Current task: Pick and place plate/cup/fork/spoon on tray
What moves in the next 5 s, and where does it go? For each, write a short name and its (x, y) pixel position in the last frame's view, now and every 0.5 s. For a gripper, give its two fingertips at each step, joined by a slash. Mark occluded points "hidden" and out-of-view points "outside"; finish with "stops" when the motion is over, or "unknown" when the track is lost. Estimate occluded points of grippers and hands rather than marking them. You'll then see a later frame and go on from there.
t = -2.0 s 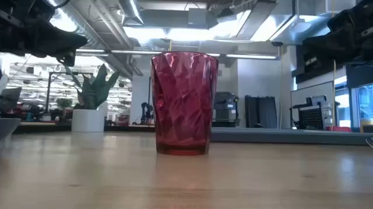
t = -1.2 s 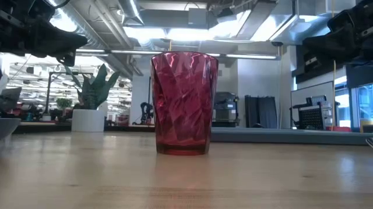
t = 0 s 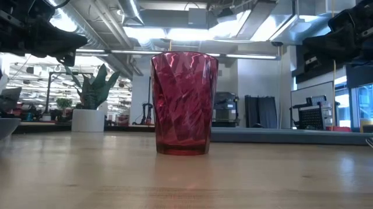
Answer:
light blue tray: (274, 136) (274, 136) (274, 136) (274, 136) (274, 136) (274, 136) (274, 136) (274, 136) (274, 136) (267, 136) (233, 136)
robot's left gripper: (85, 40)/(85, 40) (93, 34)/(93, 34) (107, 22)/(107, 22) (140, 49)/(140, 49) (163, 51)/(163, 51) (168, 52)/(168, 52) (179, 82)/(182, 80) (194, 114)/(196, 112) (185, 133)/(188, 132) (167, 137)/(170, 137) (139, 137)/(141, 138)
robot's right gripper: (305, 37)/(303, 38) (296, 42)/(294, 43) stops

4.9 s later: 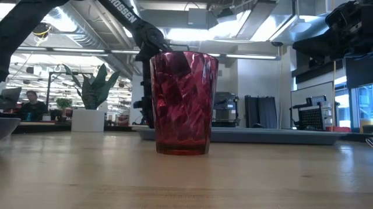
light blue tray: (240, 136) (207, 135) (201, 135) (201, 135) (201, 135) (201, 135) (201, 135) (201, 135) (201, 135) (199, 135) (197, 136)
robot's left gripper: (145, 138)/(148, 139) (121, 128)/(122, 130) (151, 109)/(153, 110) (168, 104)/(171, 103) (153, 89)/(155, 88) (147, 96)/(147, 96) (151, 119)/(151, 119) (151, 126)/(151, 126) (149, 126)/(149, 126) (146, 136)/(146, 136) (138, 136)/(138, 136)
robot's right gripper: (294, 42)/(293, 43) (294, 42)/(293, 43) (294, 42)/(293, 43) (293, 25)/(292, 27) (280, 44)/(280, 44) (250, 75)/(250, 75) (236, 108)/(236, 108) (231, 115)/(231, 115) (235, 126)/(235, 126) (236, 134)/(236, 134) (234, 134)/(234, 134)

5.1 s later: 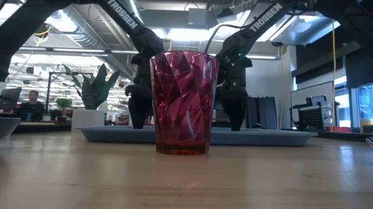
robot's left gripper: (136, 136)/(136, 136) (132, 138)/(132, 138) (132, 137)/(132, 137) (131, 118)/(131, 118) (132, 81)/(132, 81) (125, 62)/(125, 62) (132, 60)/(131, 58) (143, 47)/(141, 45) (140, 30)/(140, 27) (120, 1)/outside (107, 5)/(105, 2)
robot's right gripper: (233, 134)/(233, 134) (236, 135)/(236, 135) (240, 136)/(240, 136) (237, 120)/(237, 120) (236, 74)/(236, 74) (239, 62)/(238, 64) (240, 59)/(239, 62) (232, 19)/(231, 23) outside outside/(205, 2) (188, 30)/(191, 37)

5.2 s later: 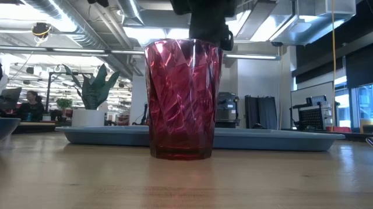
red translucent cup: (183, 98) (183, 98) (183, 98) (190, 95) (199, 91) (235, 42) (223, 55) (228, 77) (234, 99) (237, 113) (238, 113)
robot's left gripper: (107, 5)/(105, 1) (107, 5)/(105, 1) (107, 5)/(106, 1) (107, 5)/(106, 1) (107, 5)/(105, 1) (107, 5)/(105, 1) (105, 2)/outside (127, 6)/(127, 4) (130, 15)/(130, 13) (130, 18)/(130, 16) (130, 18)/(130, 16)
robot's right gripper: (189, 42)/(192, 48) (192, 50)/(195, 56) (195, 59)/(197, 65) (195, 78)/(197, 83) (199, 91)/(200, 92) (231, 45)/(231, 46) (226, 53)/(226, 53) (240, 75)/(240, 75) (238, 103)/(238, 103) (237, 108)/(238, 109) (239, 105)/(240, 106)

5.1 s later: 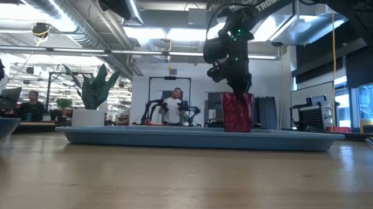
robot's left gripper: (129, 18)/(129, 17) (122, 23)/(122, 21) (116, 65)/(116, 65) (105, 123)/(105, 123) (94, 138)/(94, 138) (99, 126)/(99, 126) (95, 81)/(95, 81) (55, 39)/(55, 39) (15, 43)/(11, 39) outside outside
robot's right gripper: (239, 103)/(240, 104) (226, 81)/(227, 82) (207, 32)/(207, 32) (210, 13)/(210, 13) (211, 13)/(211, 14) (212, 14)/(212, 14) (223, 4)/(223, 4) outside outside outside outside

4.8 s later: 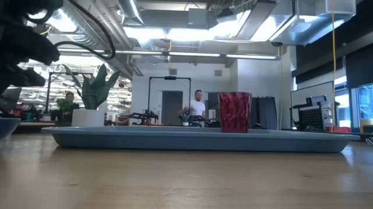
dark blue plate: (6, 128) (6, 128) (7, 126) (9, 126) (12, 131) (16, 82) (58, 7) (114, 16) (157, 89) (190, 118) (191, 122)
robot's left gripper: outside outside outside outside outside outside (71, 26)/(71, 25) (140, 45)/(140, 45) (168, 93)/(168, 93) (185, 113)/(185, 113) (185, 116)/(185, 115)

